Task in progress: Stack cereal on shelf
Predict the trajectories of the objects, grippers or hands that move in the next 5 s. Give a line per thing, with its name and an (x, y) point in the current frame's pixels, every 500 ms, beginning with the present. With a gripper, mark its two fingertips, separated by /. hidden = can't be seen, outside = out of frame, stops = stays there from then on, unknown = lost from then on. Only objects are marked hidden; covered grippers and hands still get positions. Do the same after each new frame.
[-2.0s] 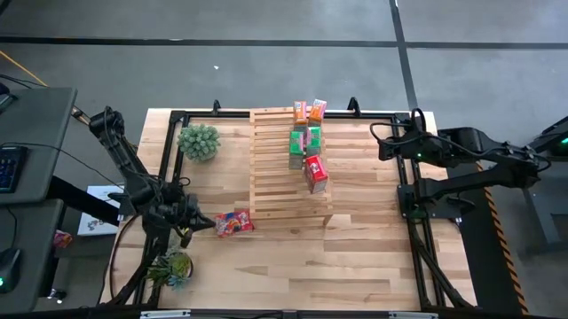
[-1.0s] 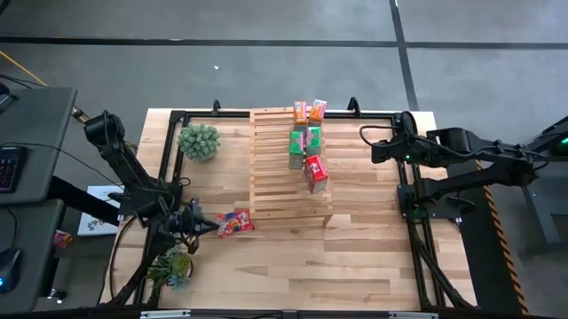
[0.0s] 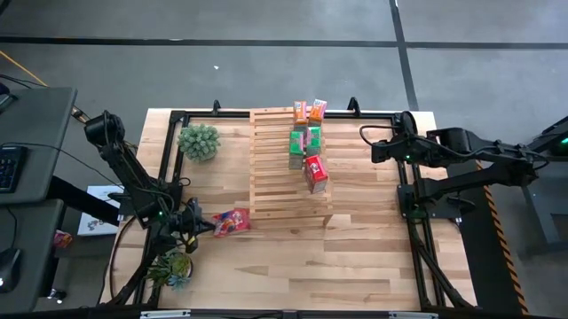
red cereal box: (231, 222) (216, 223) (221, 222) (224, 221) (227, 219) (228, 218) (230, 217) (232, 217) (232, 217) hidden hidden
robot's left gripper: (214, 226)/(214, 226) (210, 227)/(210, 227) (215, 226)/(215, 226) (217, 223)/(217, 223) (219, 223)/(219, 223) (219, 223)/(219, 223) (206, 226)/(205, 233) (225, 207)/(215, 223) (237, 213)/(223, 222) (239, 213)/(225, 219) (238, 210)/(224, 217)

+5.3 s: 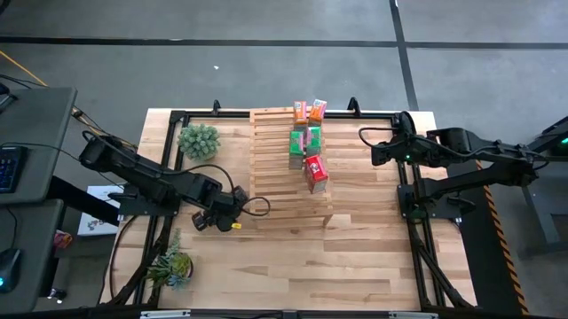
red cereal box: hidden (215, 216) (215, 216) (215, 216) (216, 218) (217, 221) (221, 225) (233, 237) (233, 237) (234, 238) (239, 240)
robot's left gripper: (235, 210)/(223, 218) (216, 197)/(215, 201) (192, 198)/(192, 198) (214, 200)/(214, 200) (232, 204)/(232, 204) (203, 199)/(203, 199) (201, 205)/(201, 205) (217, 226)/(217, 226) (205, 218)/(205, 218) (211, 229)/(211, 229) (227, 256)/(227, 256)

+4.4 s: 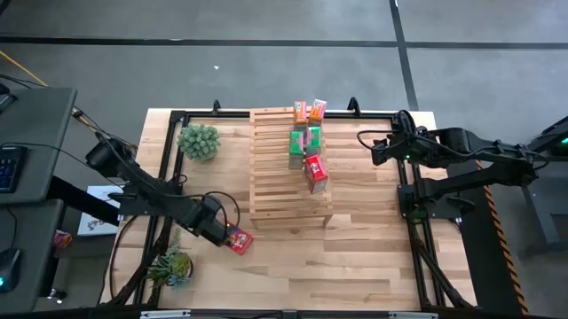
red cereal box: (233, 237) (238, 240) (243, 242) (244, 243) (244, 243) (244, 243) (244, 243) (244, 243) (243, 243) (231, 242) (224, 242)
robot's left gripper: (208, 223)/(208, 223) (224, 262)/(224, 262) (224, 249)/(224, 249) (230, 252)/(230, 252) (226, 250)/(226, 250) (228, 251)/(228, 251) (228, 250)/(228, 250) (229, 250)/(229, 250) (228, 250)/(228, 250) (225, 246)/(225, 246) (216, 246)/(216, 246)
robot's right gripper: (373, 141)/(386, 136) (372, 140)/(384, 136) (362, 139)/(373, 136) (351, 147)/(363, 145) stops

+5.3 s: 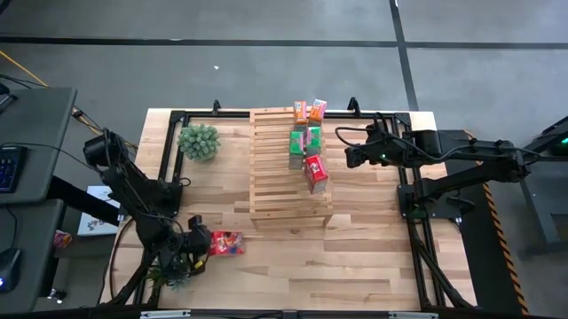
red cereal box: (225, 243) (230, 242) (242, 238) (242, 238) (239, 239) (239, 239) (239, 239) (239, 239) (239, 239) hidden hidden
robot's left gripper: (218, 246)/(218, 246) (223, 246)/(223, 246) (228, 240)/(228, 240) (230, 237)/(230, 237) (209, 251)/(209, 252) (227, 228)/(227, 229) (254, 224)/(253, 227) (256, 223)/(243, 241) (248, 243)/(230, 252) (248, 239)/(230, 244) (244, 234)/(228, 239)

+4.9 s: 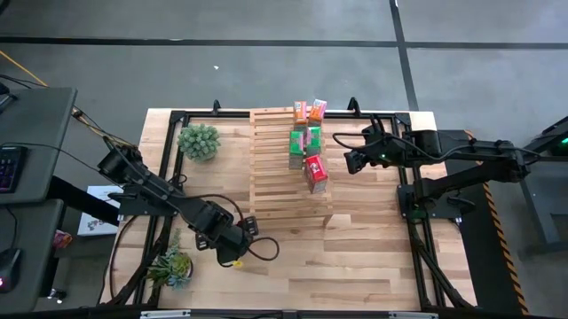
red cereal box: hidden hidden hidden (255, 227) (277, 207) (299, 187) stops
robot's left gripper: (244, 234)/(228, 239) (250, 238)/(234, 243) (242, 240)/(236, 243) (258, 207)/(254, 212) (287, 182)/(283, 186) (293, 184)/(285, 189) (301, 180)/(290, 187) (302, 168)/(291, 177) (285, 136)/(282, 151) (229, 148)/(229, 149) (233, 178)/(233, 178)
robot's right gripper: (344, 155)/(355, 150) (344, 153)/(354, 149) (343, 155)/(354, 151) (343, 157)/(353, 153) (343, 157)/(353, 152) (342, 155)/(352, 151) (342, 155)/(352, 150) (342, 155)/(352, 150) (343, 154)/(353, 148) (342, 152)/(351, 145) (337, 151)/(345, 144)

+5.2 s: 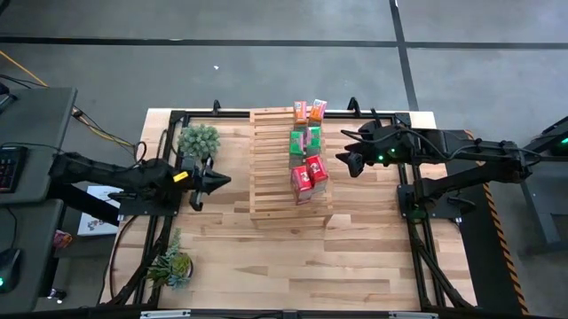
robot's left gripper: (231, 180)/(231, 180) (228, 178)/(228, 178) (228, 179)/(228, 179) (228, 179)/(228, 179) (228, 179)/(228, 179) (228, 179)/(228, 179) (224, 176)/(223, 177) (219, 168)/(219, 168) stops
robot's right gripper: (336, 155)/(344, 148) (347, 170)/(353, 162) (349, 177)/(349, 176) (351, 179)/(351, 179) (350, 184)/(350, 184) stops

